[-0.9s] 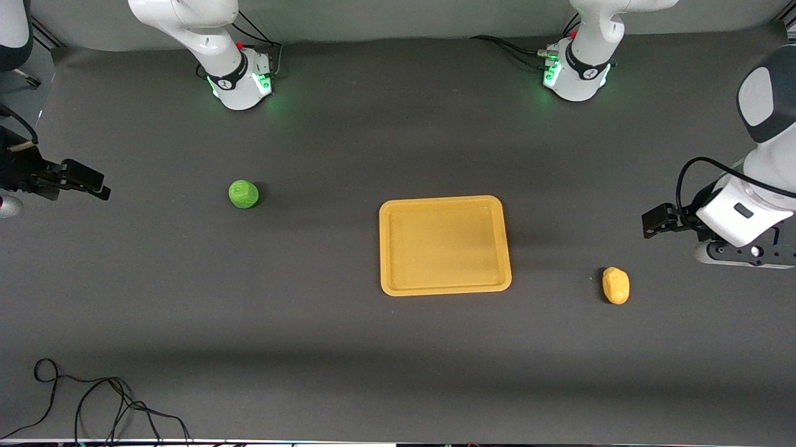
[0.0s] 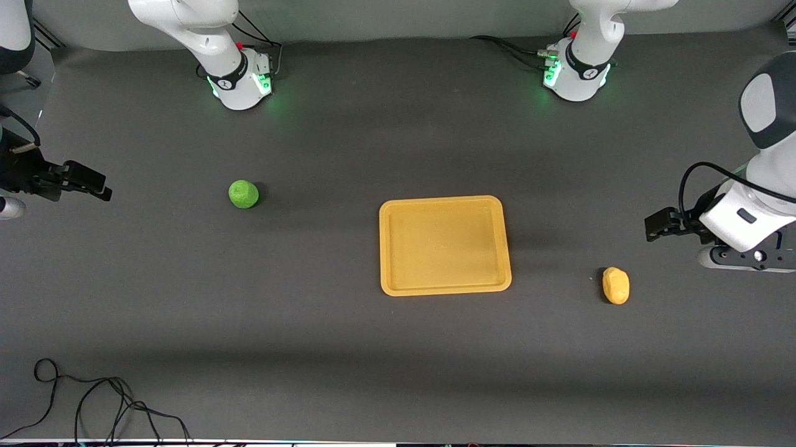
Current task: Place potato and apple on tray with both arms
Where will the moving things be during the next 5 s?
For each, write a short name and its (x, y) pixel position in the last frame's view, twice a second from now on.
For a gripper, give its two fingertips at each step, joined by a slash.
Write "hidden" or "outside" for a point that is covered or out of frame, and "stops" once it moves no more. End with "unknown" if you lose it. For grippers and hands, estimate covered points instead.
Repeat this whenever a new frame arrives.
yellow potato: (616, 286) (616, 286) (616, 286) (616, 286) (616, 286) (618, 286) (619, 286) (560, 272) hidden hidden (483, 238)
robot's left gripper: (650, 236)/(700, 239) (651, 237)/(701, 239) (652, 237)/(701, 239) (642, 249)/(688, 250) (595, 274)/(631, 275) (606, 290)/(640, 292) (611, 292)/(631, 292) (552, 281)/(573, 280) (474, 251)/(493, 250) (470, 248)/(502, 246) (540, 250)/(581, 248)
robot's right gripper: (61, 197)/(108, 197) (61, 197)/(108, 197) (70, 197)/(117, 196) (108, 188)/(153, 185) (145, 149)/(187, 145) (161, 122)/(200, 118) (173, 135)/(210, 132) (199, 171)/(233, 168) (220, 196)/(250, 194) (232, 199)/(259, 198) (231, 201)/(253, 200)

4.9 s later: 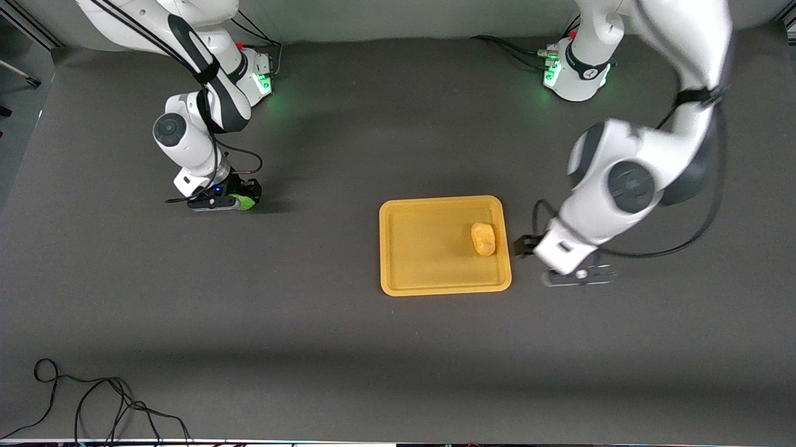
green apple: (244, 195) (206, 183) (162, 178) (275, 236) (409, 204) hidden hidden (434, 247) stops
robot's left gripper: (525, 254)/(565, 251) (608, 229)/(654, 229) (660, 226)/(709, 231) (690, 216)/(742, 220) (698, 215)/(752, 218) (686, 214)/(739, 219) stops
robot's right gripper: (233, 201)/(255, 200) (197, 187)/(224, 186) (155, 186)/(187, 184) (261, 239)/(294, 237) (405, 203)/(435, 204) (427, 230)/(453, 231) (421, 250)/(446, 251) (417, 239)/(452, 242) (358, 202)/(402, 207) (201, 208)/(251, 210) (74, 194)/(124, 195)

